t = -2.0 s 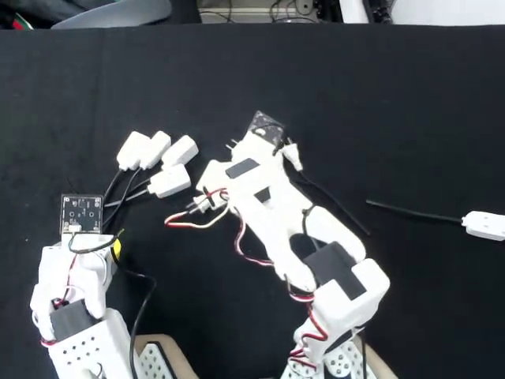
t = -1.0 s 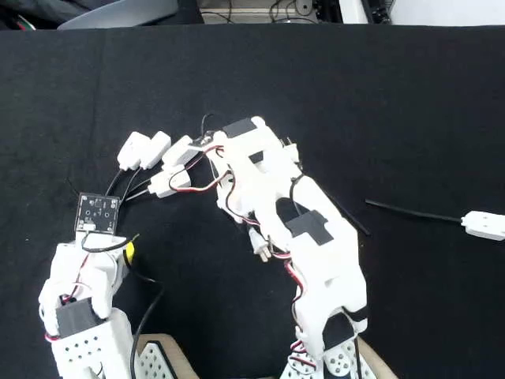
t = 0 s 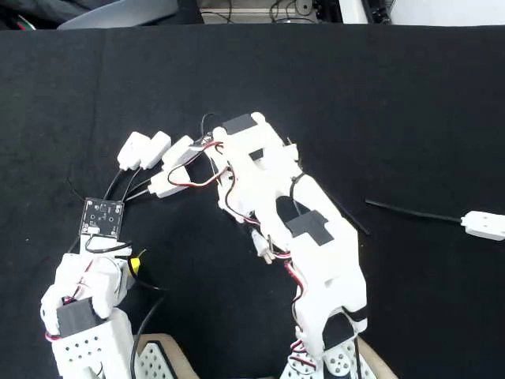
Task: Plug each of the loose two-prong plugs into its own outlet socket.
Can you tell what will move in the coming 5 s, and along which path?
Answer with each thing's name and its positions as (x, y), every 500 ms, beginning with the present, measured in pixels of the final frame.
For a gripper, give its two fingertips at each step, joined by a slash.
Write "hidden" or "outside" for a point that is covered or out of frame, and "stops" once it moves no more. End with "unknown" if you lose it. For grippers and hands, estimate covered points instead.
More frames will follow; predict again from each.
white two-prong plug with black cord: (263, 246) (258, 245) (254, 243) (254, 245) (253, 247) (255, 250) (256, 253) (256, 253) (256, 253) (252, 248) (248, 243)
right gripper: (253, 239)/(263, 235) (250, 238)/(259, 234) (246, 237)/(256, 233) (246, 238)/(256, 234) (246, 239)/(256, 236) (245, 241)/(258, 237) (244, 242)/(260, 238) (240, 243)/(262, 239) (240, 250)/(263, 243) (241, 247)/(259, 240) (242, 242)/(254, 235)

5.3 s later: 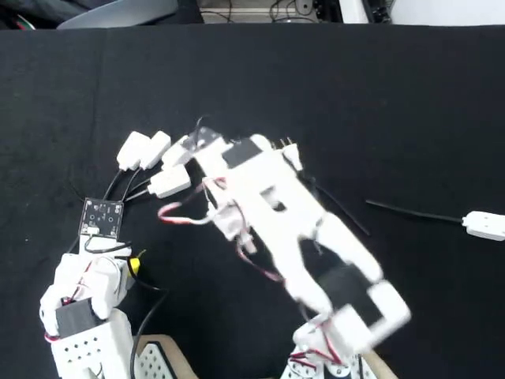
white two-prong plug with black cord: (245, 239) (231, 200) (217, 183) (205, 199) (239, 169) hidden hidden hidden hidden hidden hidden
white outlet socket with black cord: (170, 181) (170, 181) (170, 181) (170, 181) (170, 181) (170, 181) (170, 181) (170, 181) (168, 187) (165, 196) (165, 198)
left gripper: (109, 232)/(126, 242) (143, 210)/(177, 228) (165, 191)/(209, 213) (169, 178)/(215, 195) (139, 183)/(186, 196) (116, 173)/(156, 178) (124, 160)/(158, 168) (135, 163)/(165, 175) (146, 172)/(171, 190) (154, 182)/(176, 205) (153, 199)/(176, 224)
right gripper: (243, 238)/(251, 231) (227, 202)/(242, 194) (211, 188)/(230, 179) (198, 204)/(214, 196) (232, 175)/(249, 169) (273, 159)/(285, 155) (288, 159)/(299, 156) stops

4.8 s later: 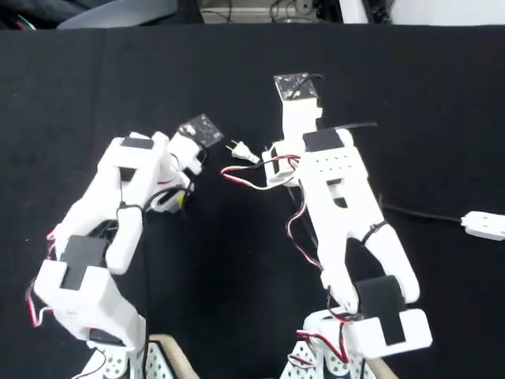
white outlet socket with black cord: (165, 198) hidden hidden (181, 227) (181, 227) (181, 229) (177, 240) (174, 251) (195, 266) (196, 271) (196, 270)
left gripper: (154, 185)/(175, 207) (151, 220)/(178, 250) (157, 217)/(181, 244) (163, 216)/(181, 238) (166, 217)/(181, 238) (167, 219)/(180, 240) (167, 230)/(179, 251) (167, 240)/(178, 262) (187, 253)/(189, 277) (190, 260)/(190, 283) (190, 259)/(189, 283)

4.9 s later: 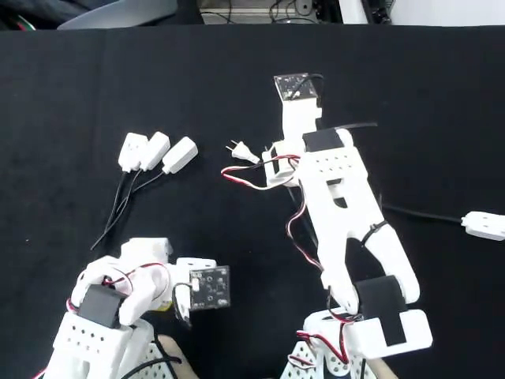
white outlet socket with black cord: (196, 270) (196, 270) (197, 269) (185, 279) (178, 284) hidden hidden hidden (200, 300) (198, 296) hidden
left gripper: (189, 259)/(189, 283) (190, 259)/(189, 282) (191, 258)/(189, 282) (181, 268)/(180, 291) (175, 277)/(173, 300) (175, 285)/(171, 308) (175, 294)/(169, 316) (175, 288)/(170, 311) (188, 287)/(183, 310) (193, 284)/(190, 307) (194, 256)/(201, 278)
right gripper: (290, 159)/(301, 156) (290, 159)/(301, 156) (290, 159)/(301, 156) (290, 159)/(301, 156) (290, 159)/(301, 156) (290, 159)/(301, 156) (290, 159)/(301, 156) (293, 159)/(303, 156) (295, 158)/(305, 155) (299, 157)/(309, 155) (308, 154)/(318, 152)

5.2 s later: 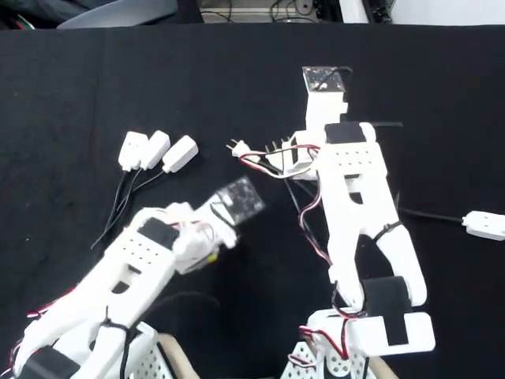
white outlet socket with black cord: hidden (216, 229) (216, 229) (216, 229) (216, 229) (216, 229) (216, 229) (216, 229) (215, 231) (212, 235) (209, 238)
left gripper: (195, 239)/(208, 259) (202, 225)/(216, 245) (201, 222)/(219, 247) (199, 221)/(219, 248) (191, 212)/(215, 240) (173, 208)/(200, 233) (151, 214)/(175, 236) (128, 221)/(150, 240) (119, 224)/(139, 241) stops
right gripper: (312, 152)/(323, 151) (312, 152)/(323, 151) (311, 152)/(321, 151) (311, 152)/(321, 151) (311, 152)/(321, 151) (302, 158)/(312, 156) (280, 173)/(290, 169) (258, 188)/(268, 183) (243, 201)/(252, 195) (232, 214)/(241, 207) (222, 227)/(230, 220)

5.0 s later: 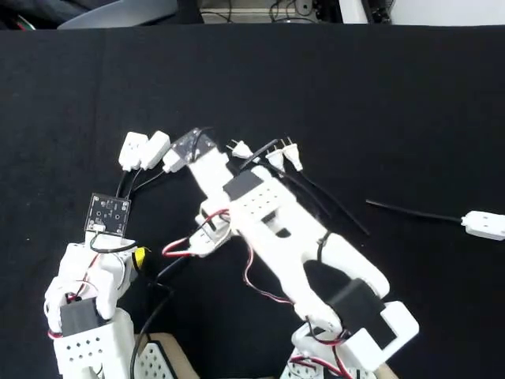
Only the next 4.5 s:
white two-prong plug with black cord: hidden hidden hidden hidden (362, 227) (362, 227) hidden hidden hidden (345, 218)
white outlet socket with black cord: (209, 238) (220, 238) (244, 234) (315, 223) (342, 236) (339, 237) (327, 239) (322, 243) (324, 240) (326, 232)
left gripper: (118, 225)/(139, 243) (118, 224)/(138, 240) (118, 223)/(137, 238) (118, 223)/(137, 238) (118, 223)/(137, 238) (118, 223)/(137, 238) (118, 223)/(137, 238) (115, 223)/(135, 237) (112, 223)/(133, 237) (109, 223)/(130, 236)
right gripper: (222, 227)/(230, 220) (231, 224)/(240, 218) (257, 219)/(266, 214) (353, 210)/(363, 209) (455, 225)/(464, 230) (432, 211)/(442, 215) (362, 228)/(373, 228) (336, 237)/(347, 236) (351, 234)/(362, 235) (373, 227)/(384, 229)

